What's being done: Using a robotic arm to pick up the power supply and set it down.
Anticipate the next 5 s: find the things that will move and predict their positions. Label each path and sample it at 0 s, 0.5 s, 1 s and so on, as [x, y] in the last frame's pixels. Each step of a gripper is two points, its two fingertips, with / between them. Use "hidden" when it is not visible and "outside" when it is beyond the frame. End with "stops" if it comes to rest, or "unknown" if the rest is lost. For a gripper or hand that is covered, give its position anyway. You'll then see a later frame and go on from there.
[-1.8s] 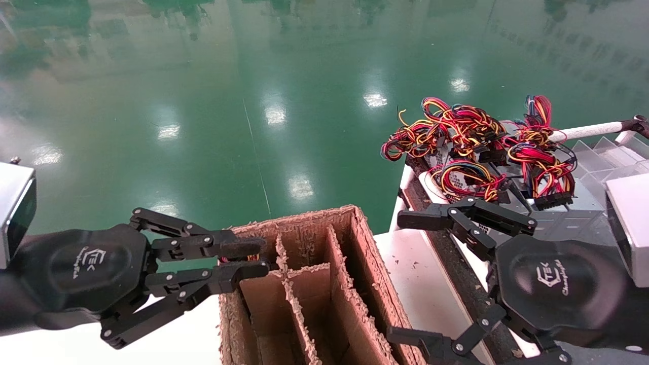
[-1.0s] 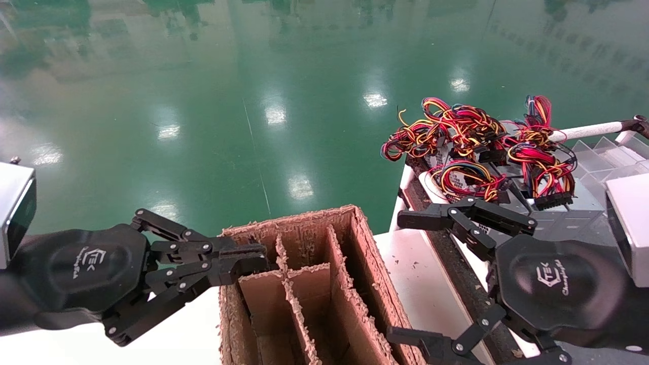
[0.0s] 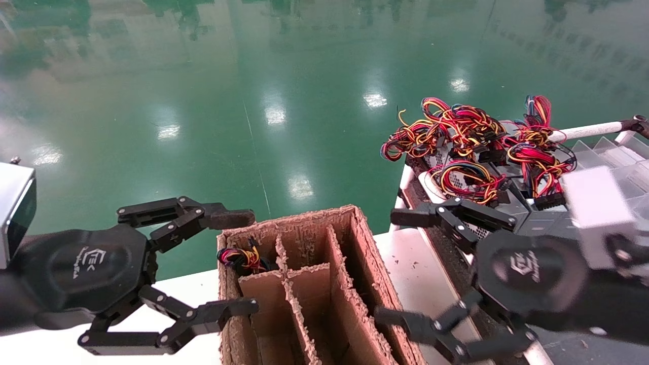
robot's left gripper: [259, 295]/[259, 225] [248, 314]/[250, 213] [244, 319]/[247, 210] stops
robot's right gripper: [379, 310]/[390, 233] [356, 284]/[372, 223] [312, 255]/[334, 208] [283, 256]/[309, 218] [261, 245]/[291, 213] [225, 264]/[258, 230] [218, 278]/[251, 243] [220, 280]/[249, 252] [223, 271]/[240, 256] [226, 265]/[234, 258] [226, 238]/[232, 233]

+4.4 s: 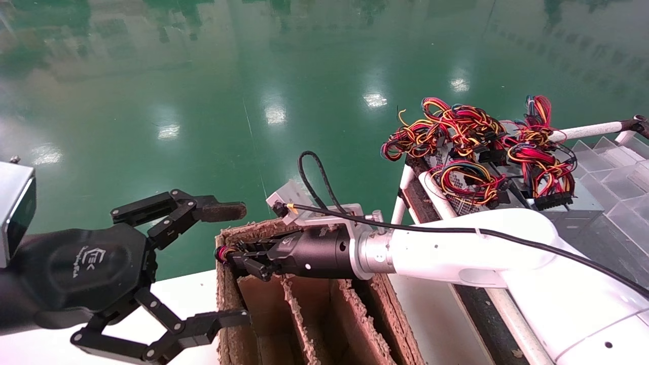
gray power supply with colored cables: [256, 283] [258, 276] [263, 258] [284, 204] [340, 153] [431, 127] [507, 156] [560, 211] [574, 246] [577, 256] [590, 266]
robot's right gripper: [226, 267]/[235, 259] [226, 246]/[232, 240] [234, 201]/[239, 197] [267, 128]/[273, 125] [338, 53]/[344, 51] outside [573, 13]/[577, 10] outside outside outside outside

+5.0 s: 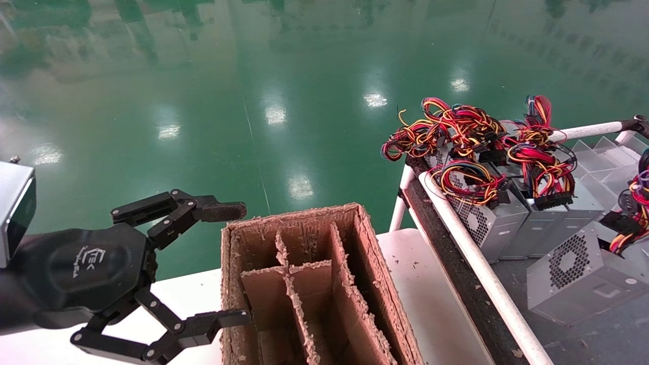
gray power supply with colored cables: [590, 266] [565, 268] [544, 250] [526, 238] [521, 250] [517, 260] stops
robot's right gripper: outside [613, 187]/[616, 185] [561, 159]/[564, 157] [546, 156]/[549, 155] [543, 164]/[549, 161] [522, 172]/[534, 159] [486, 199]/[501, 168] [449, 236]/[461, 186] [411, 291]/[420, 217] [388, 341]/[393, 245] [389, 337]/[395, 243]

